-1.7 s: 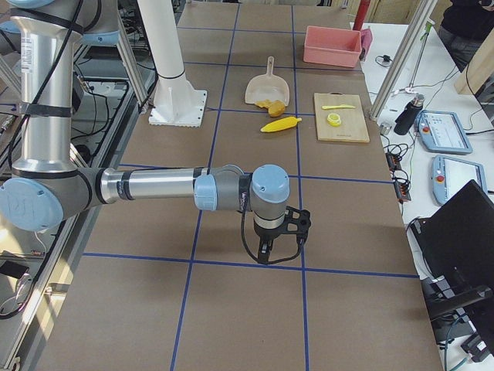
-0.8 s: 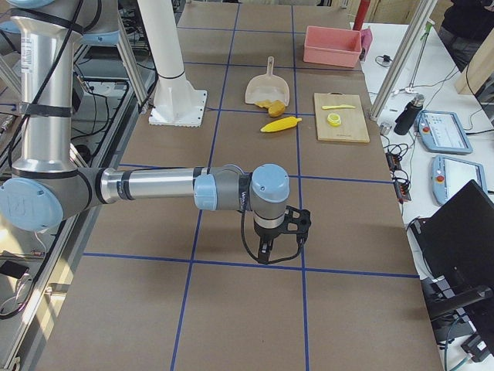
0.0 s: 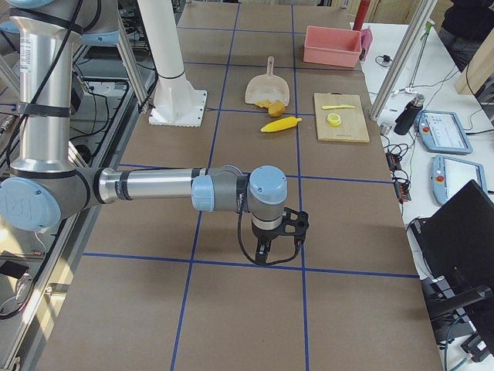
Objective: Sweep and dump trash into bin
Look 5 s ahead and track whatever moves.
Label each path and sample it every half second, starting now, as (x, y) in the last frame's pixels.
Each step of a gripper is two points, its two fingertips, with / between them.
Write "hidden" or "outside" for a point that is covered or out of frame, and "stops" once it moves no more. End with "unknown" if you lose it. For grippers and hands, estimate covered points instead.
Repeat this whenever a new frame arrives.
robot's left gripper: outside outside outside/(279, 5) (284, 24)/(270, 27) (276, 39)/(261, 40) (275, 46)/(260, 47) (282, 54)/(267, 55) (282, 62)/(267, 63) (277, 69)/(263, 69) stops
robot's right gripper: (269, 234)/(263, 260) (269, 233)/(263, 260) (270, 233)/(264, 260) (276, 211)/(273, 236) (277, 161)/(275, 182) (258, 157)/(258, 176) (248, 164)/(248, 182) (241, 169)/(241, 186) (237, 174)/(237, 191) (230, 174)/(229, 191) (227, 179)/(226, 191)

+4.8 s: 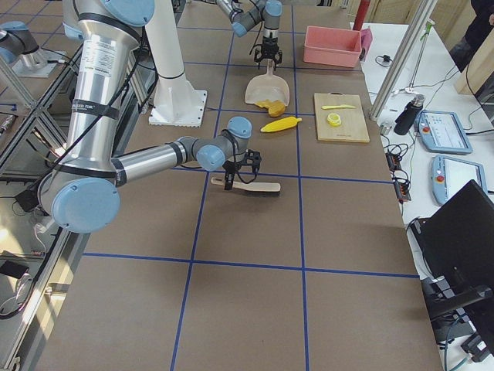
beige hand brush: (251, 187) (251, 186) (252, 185) (255, 177) (261, 162) (274, 147) (284, 137) (285, 134) (281, 133) (279, 131) (276, 121)
robot's right gripper: (228, 175)/(227, 190) (226, 180)/(225, 192) (227, 185)/(226, 190) (230, 174)/(230, 179) (238, 151)/(237, 156) (246, 143)/(247, 147) (262, 139)/(263, 142) (260, 135)/(262, 138) (259, 135)/(261, 137) (255, 131)/(256, 134) (248, 121)/(249, 124)

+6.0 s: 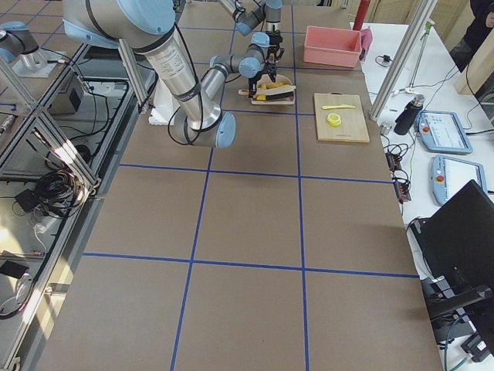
beige hand brush: (271, 93) (276, 87) (281, 81) (285, 88) (290, 110) (295, 132) (284, 156) (265, 180) (258, 197) (251, 213) (245, 227)
beige dustpan: (272, 87) (273, 87) (274, 87) (279, 80) (288, 65) (298, 50) (306, 31) (312, 9) (318, 11) (325, 13) (330, 14)
yellow corn cob: (275, 94) (276, 94) (277, 93) (283, 85) (293, 70) (304, 54) (311, 34) (318, 13) (329, 25) (340, 39) (349, 50)
brown potato: (276, 87) (275, 86) (274, 85) (278, 79) (287, 65) (296, 51) (304, 32) (311, 10) (319, 22) (326, 35) (333, 45)
yellow ginger piece: (265, 87) (264, 88) (262, 90) (266, 84) (276, 69) (285, 54) (294, 35) (303, 14) (311, 25) (319, 36) (325, 47)
robot's left gripper: (272, 69)/(270, 69) (271, 68)/(271, 68) (271, 68)/(271, 68) (272, 67)/(271, 67) (272, 65)/(272, 65) (284, 44)/(283, 44) (288, 6)/(288, 6) outside outside outside outside
robot's right gripper: (250, 95)/(250, 99) (249, 85)/(249, 89) (255, 74)/(254, 78) (262, 85)/(262, 90) (264, 108)/(265, 113) (270, 137)/(272, 141) (258, 158)/(259, 163) (237, 177)/(237, 182) (224, 197)/(224, 203) (219, 218)/(219, 224) (218, 223)/(217, 230)

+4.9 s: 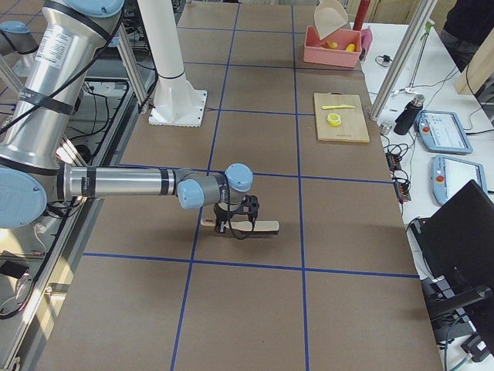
beige dustpan: (330, 15) (334, 7) (310, 29) (285, 54) (265, 76) (260, 84) (260, 89) stops
robot's left gripper: outside outside (302, 5)/(302, 5) (279, 42)/(278, 42) (264, 62)/(262, 62) (268, 62)/(255, 63) (276, 45)/(261, 49) (284, 9)/(272, 16) outside/(274, 2) outside/(273, 1) outside
robot's right gripper: (218, 223)/(217, 229) (218, 225)/(217, 231) (217, 227)/(216, 233) (216, 229)/(215, 235) (216, 225)/(215, 238) (222, 217)/(222, 239) (246, 216)/(246, 239) (259, 225)/(256, 250) (268, 230)/(264, 255) (269, 229)/(269, 255) (262, 234)/(264, 260)

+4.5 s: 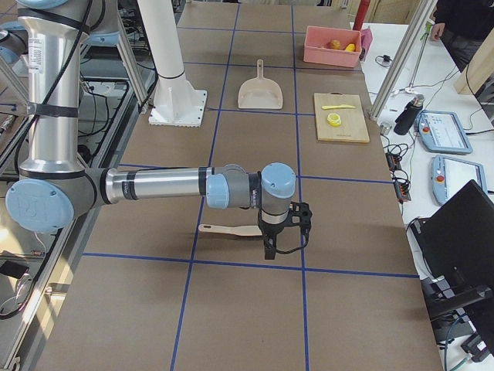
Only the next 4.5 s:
robot's left gripper: outside/(273, 1) outside outside outside outside outside outside outside stops

